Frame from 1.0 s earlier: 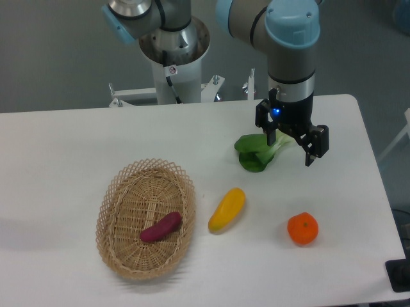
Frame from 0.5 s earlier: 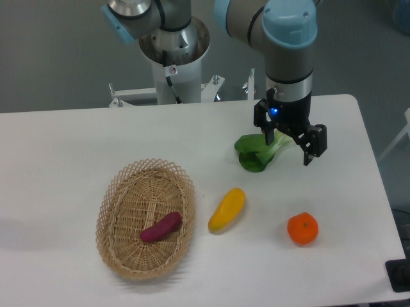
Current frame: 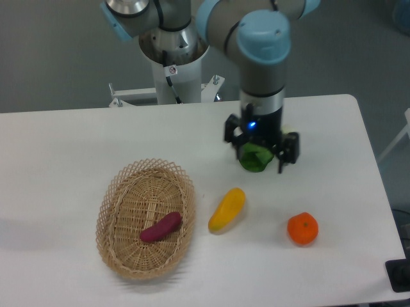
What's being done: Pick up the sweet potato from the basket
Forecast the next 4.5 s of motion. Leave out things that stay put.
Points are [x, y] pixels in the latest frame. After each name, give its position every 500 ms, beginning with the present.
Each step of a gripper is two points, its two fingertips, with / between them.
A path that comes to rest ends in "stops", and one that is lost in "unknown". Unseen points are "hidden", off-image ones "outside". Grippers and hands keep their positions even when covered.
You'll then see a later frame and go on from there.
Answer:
purple sweet potato: [161, 227] [161, 227] [161, 227] [160, 228] [159, 230] [157, 231] [172, 231] [240, 205] [311, 166] [322, 155]
gripper: [282, 168]/[243, 155] [216, 189]/[180, 176] [180, 216]/[148, 201] [171, 230]/[141, 214] [172, 232]/[144, 217] [161, 228]/[159, 227] [170, 228]/[168, 226] [243, 201]/[240, 200] [320, 163]/[317, 162] [329, 153]/[326, 152]

